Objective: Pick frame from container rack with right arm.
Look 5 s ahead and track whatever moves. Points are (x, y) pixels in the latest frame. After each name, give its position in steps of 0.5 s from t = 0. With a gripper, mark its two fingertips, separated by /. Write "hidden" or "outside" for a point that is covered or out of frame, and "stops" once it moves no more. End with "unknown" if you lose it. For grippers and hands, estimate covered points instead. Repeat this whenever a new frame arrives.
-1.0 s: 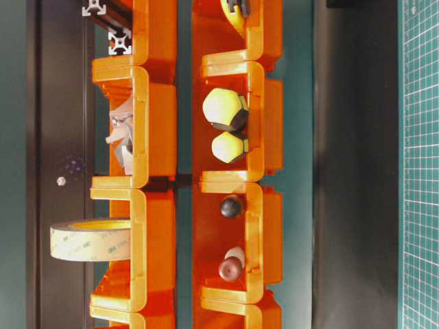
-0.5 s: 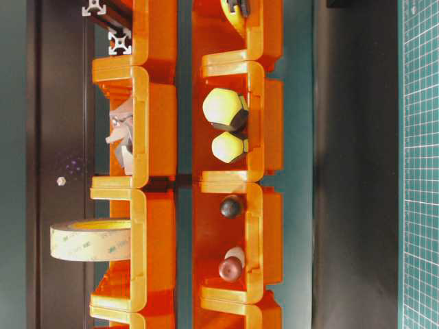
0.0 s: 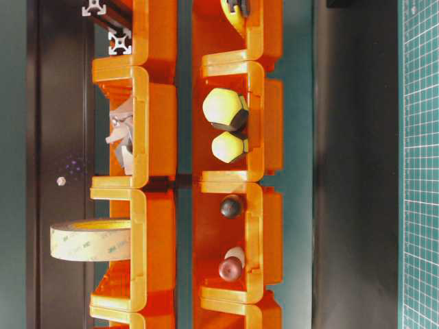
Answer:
long black aluminium extrusion frame: (114, 18) (114, 18) (114, 18) (114, 18) (114, 18) (99, 13) (117, 14) (218, 32) (310, 57) (368, 109) (425, 162)
black robot gripper: outside outside outside outside (62, 17)/(115, 11) (81, 18)/(114, 14) outside outside outside outside (388, 145)/(429, 118)

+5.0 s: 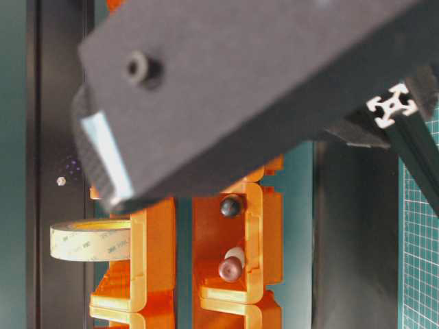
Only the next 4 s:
long black aluminium extrusion frame: (425, 162) (438, 147) hidden hidden hidden hidden hidden hidden hidden
black robot gripper: (388, 145)/(429, 118) (423, 140)/(438, 115) (438, 136)/(438, 106) outside outside outside outside outside outside

